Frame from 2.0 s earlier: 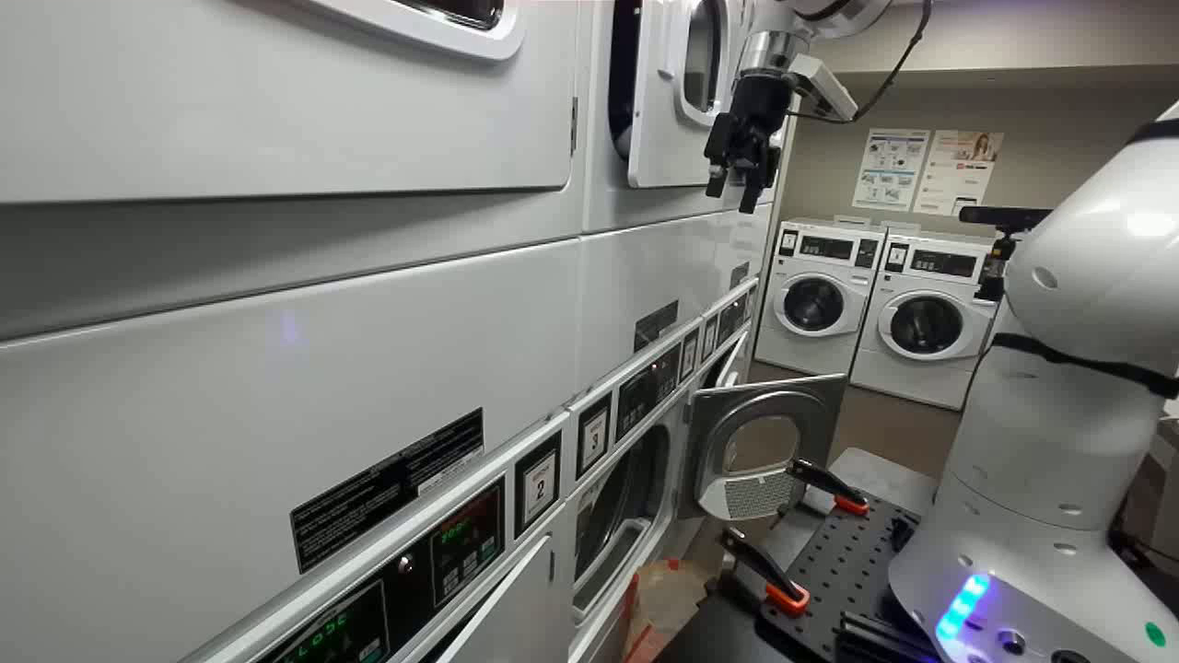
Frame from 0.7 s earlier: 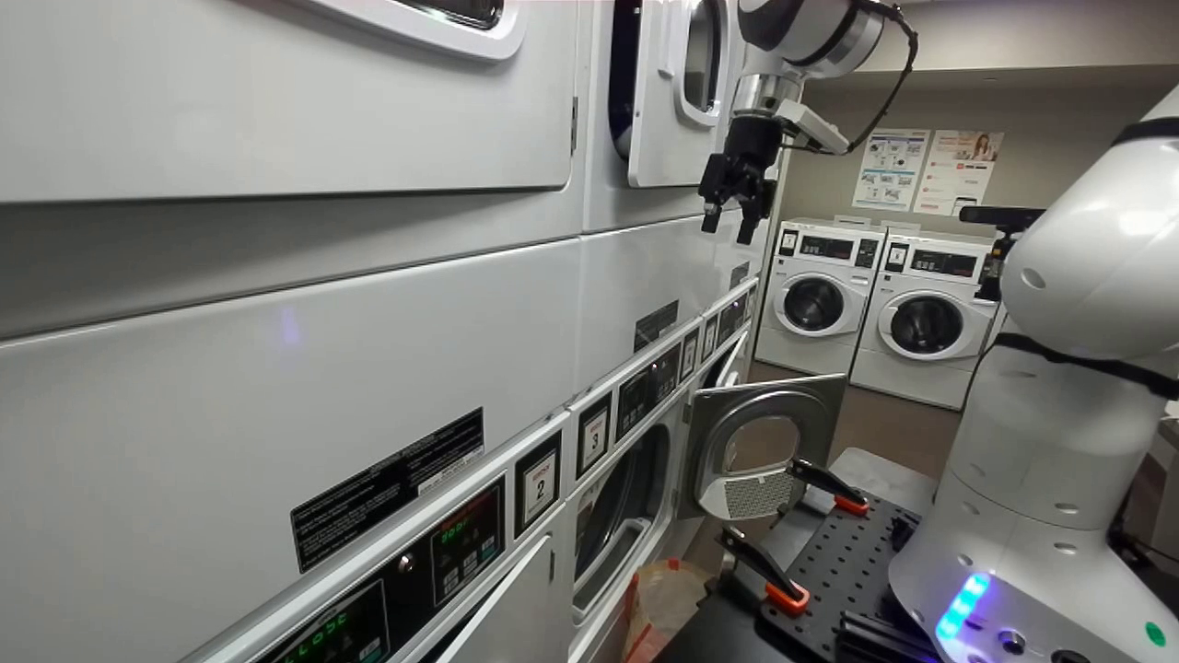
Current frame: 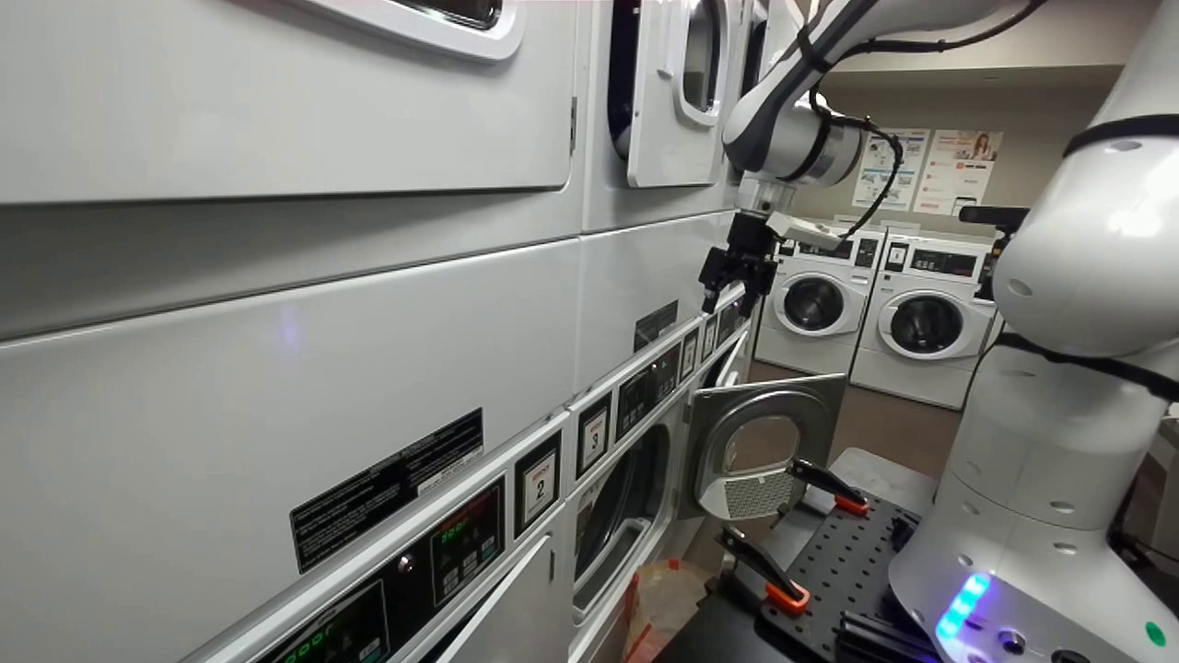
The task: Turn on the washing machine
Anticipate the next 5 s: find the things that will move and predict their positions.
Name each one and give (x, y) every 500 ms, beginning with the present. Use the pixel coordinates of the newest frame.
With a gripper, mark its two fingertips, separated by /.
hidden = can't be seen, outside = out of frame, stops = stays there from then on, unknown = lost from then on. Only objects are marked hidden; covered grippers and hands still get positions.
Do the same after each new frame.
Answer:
gripper: (742, 315)/(709, 313) (721, 353)/(698, 356) (708, 376)/(692, 387) (695, 402)/(688, 410) (687, 412)/(686, 412) (686, 417)/(686, 417) (687, 419)/(687, 419) (687, 439)/(686, 439) (673, 438)/(672, 439) (641, 437)/(640, 438) (636, 424)/(635, 424)

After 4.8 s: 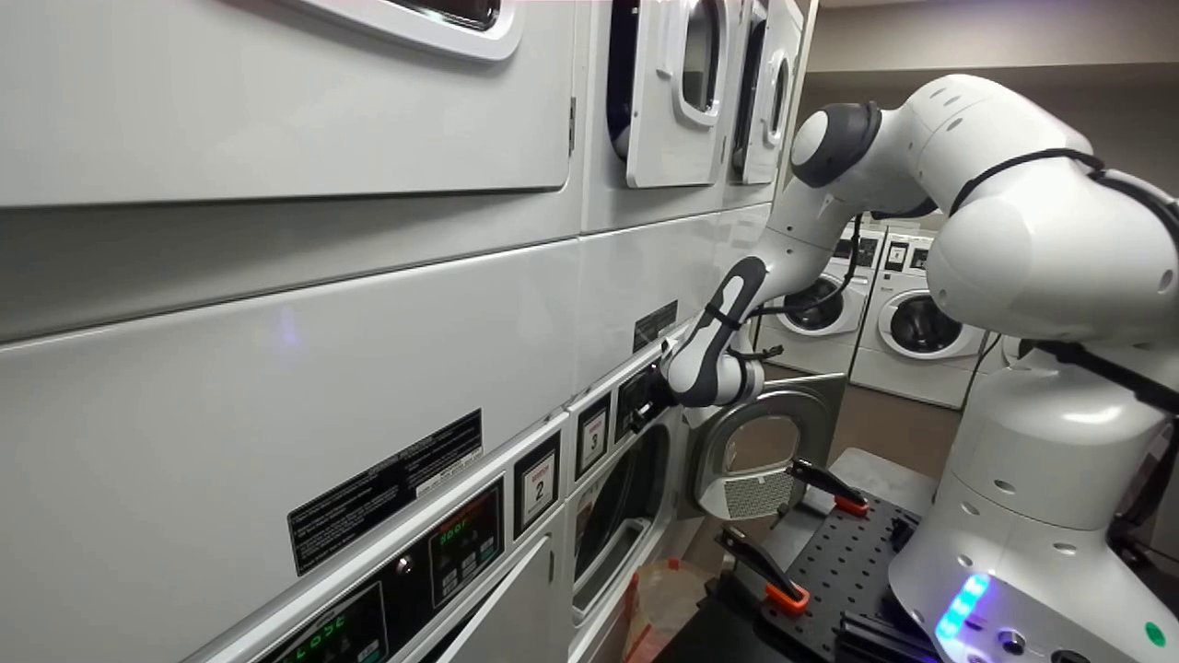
gripper: (636, 428)/(635, 428) (634, 418)/(634, 418) (639, 422)/(639, 422) (656, 419)/(655, 419) (657, 429)/(656, 429) (635, 421)/(635, 422) (637, 421)/(636, 421) (637, 419)/(637, 419) (637, 419)/(637, 419) (640, 417)/(640, 417) (660, 418)/(659, 418)

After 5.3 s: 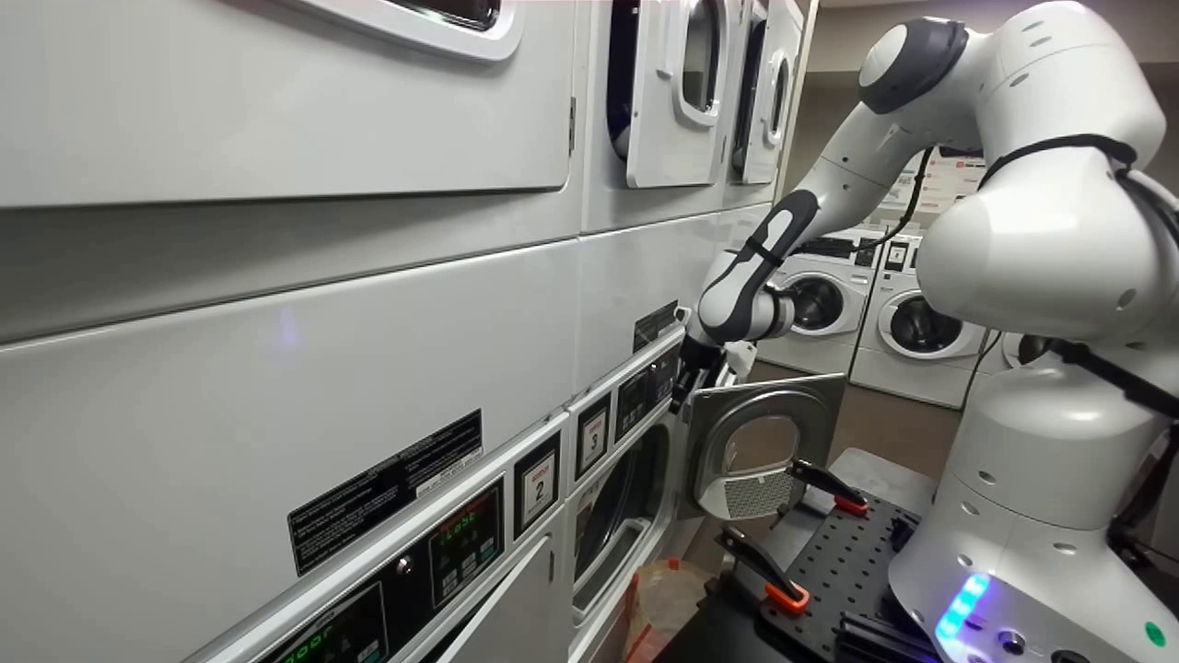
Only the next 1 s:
gripper: (673, 411)/(673, 411) (694, 394)/(694, 394) (703, 378)/(703, 378)

